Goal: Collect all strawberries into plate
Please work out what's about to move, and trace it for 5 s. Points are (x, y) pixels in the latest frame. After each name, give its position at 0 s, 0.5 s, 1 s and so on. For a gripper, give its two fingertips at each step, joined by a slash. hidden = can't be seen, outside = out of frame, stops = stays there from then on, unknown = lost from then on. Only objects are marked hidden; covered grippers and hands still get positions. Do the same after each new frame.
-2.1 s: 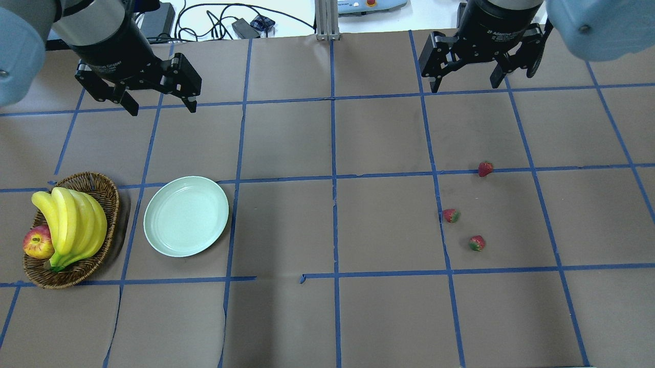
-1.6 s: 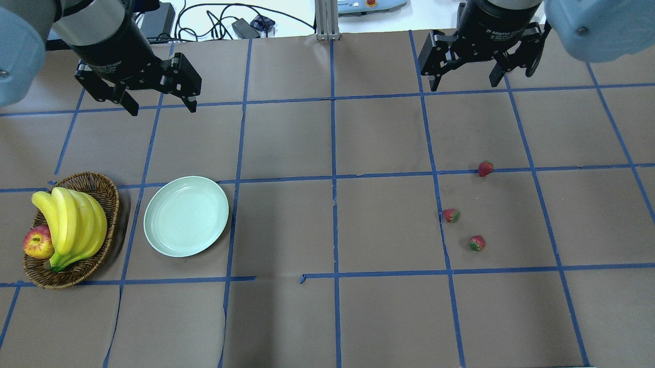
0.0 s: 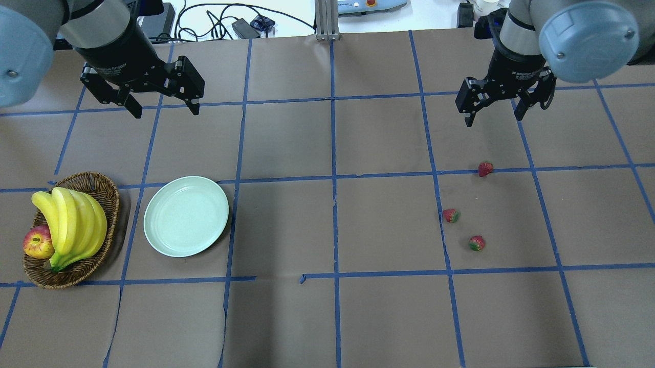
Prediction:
red strawberry: (485, 169) (485, 169) (485, 169) (485, 169) (485, 169) (485, 169) (458, 151) (412, 161) (361, 178) (321, 191) (317, 190)
robot's left gripper: (142, 114)/(195, 110) (151, 120)/(203, 117) stops
robot's right gripper: (468, 121)/(515, 116) (474, 158)/(513, 150) (469, 170)/(504, 162) (468, 169)/(502, 160) (473, 170)/(503, 164) (480, 170)/(493, 168) (461, 150)/(474, 150) (382, 151)/(396, 151) (331, 181)/(344, 181) (313, 190)/(326, 189) (306, 189)/(333, 187)

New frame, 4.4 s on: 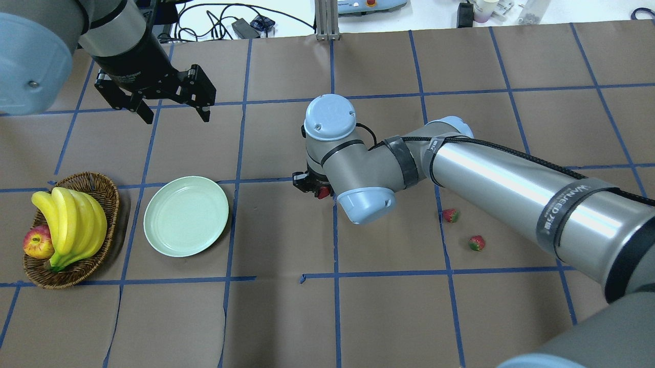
red strawberry: (450, 216) (450, 216) (450, 216) (450, 216) (450, 216) (450, 216) (450, 215) (441, 204) (404, 193) (326, 190) (303, 206)
robot's right gripper: (316, 191)/(329, 190) (309, 189)/(328, 188) (319, 178)/(356, 176) (385, 181)/(424, 176) (435, 206)/(473, 198) (435, 217)/(469, 209) (436, 216)/(463, 210) (441, 210)/(453, 207) (390, 186)/(403, 185) (319, 185)/(332, 186) (295, 208)/(308, 208)

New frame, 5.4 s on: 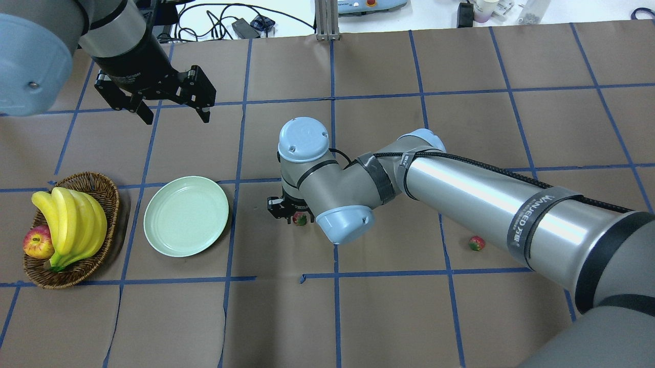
red strawberry: (477, 243) (477, 243) (477, 243) (477, 243) (477, 243) (476, 244) (466, 238) (439, 220) (413, 202) (359, 191) (299, 182)
robot's right gripper: (294, 217)/(309, 217) (289, 210)/(327, 209) (359, 185)/(400, 183) (442, 197)/(483, 188) (458, 228)/(495, 219) (454, 243)/(489, 234) (464, 244)/(480, 240) (464, 230)/(476, 227) (411, 196)/(423, 194) (328, 181)/(341, 181) (281, 177)/(293, 178)

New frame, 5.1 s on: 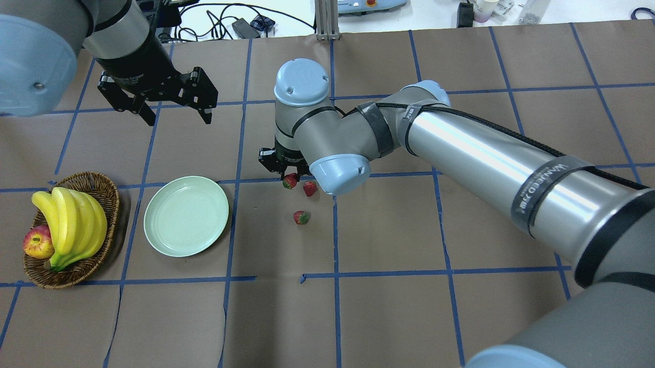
red strawberry: (290, 181) (285, 189) (283, 195) stops
robot's left gripper: (156, 122)/(208, 120) (157, 123)/(208, 120) (157, 123)/(208, 120) (157, 123)/(208, 121) (157, 125)/(209, 122) (157, 125)/(209, 123) (162, 129)/(213, 127) (179, 134)/(228, 132) (216, 150)/(257, 147) (244, 172)/(277, 167) (264, 182)/(294, 179)
robot's right gripper: (278, 179)/(290, 180) (276, 194)/(289, 195) (267, 190)/(297, 192) (293, 158)/(334, 162) (377, 104)/(426, 110) (441, 93)/(497, 94) (453, 101)/(510, 101) (451, 109)/(509, 109) stops

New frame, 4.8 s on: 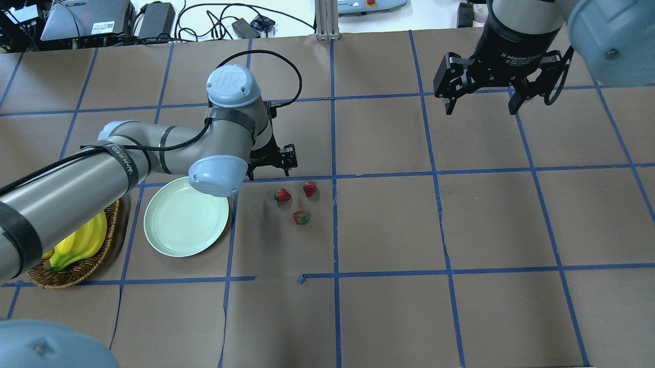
red strawberry: (283, 195) (283, 195) (281, 194) (278, 192) (260, 196) (232, 204) (203, 212) (190, 218) stops
robot's left gripper: (256, 178)/(288, 174) (273, 191)/(300, 188) (271, 195)/(295, 194) (276, 196)/(290, 195) (252, 187)/(267, 187) (203, 201)/(218, 203) (183, 214)/(198, 217) (192, 191)/(228, 198) (249, 197)/(286, 199) (276, 210)/(311, 209) (285, 214)/(315, 213)

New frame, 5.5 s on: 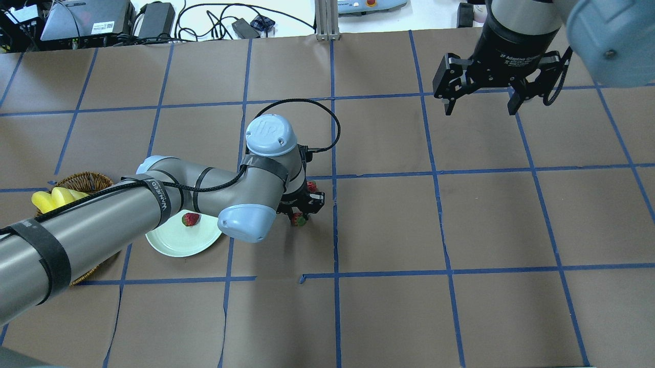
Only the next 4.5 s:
red strawberry: (310, 188) (310, 188) (310, 188) (310, 188) (310, 188) (310, 188) (307, 187) (298, 185) (290, 183) (283, 181)
red strawberry: (298, 218) (270, 205) (229, 196) (207, 211) (211, 217) stops
robot's left gripper: (293, 216)/(306, 215) (266, 203)/(280, 203) (220, 196)/(234, 197) (202, 209)/(217, 212) (200, 194)/(234, 200) (243, 177)/(279, 175) (282, 177)/(313, 175) (296, 182)/(323, 181) (302, 184)/(315, 184) (264, 180)/(277, 181)

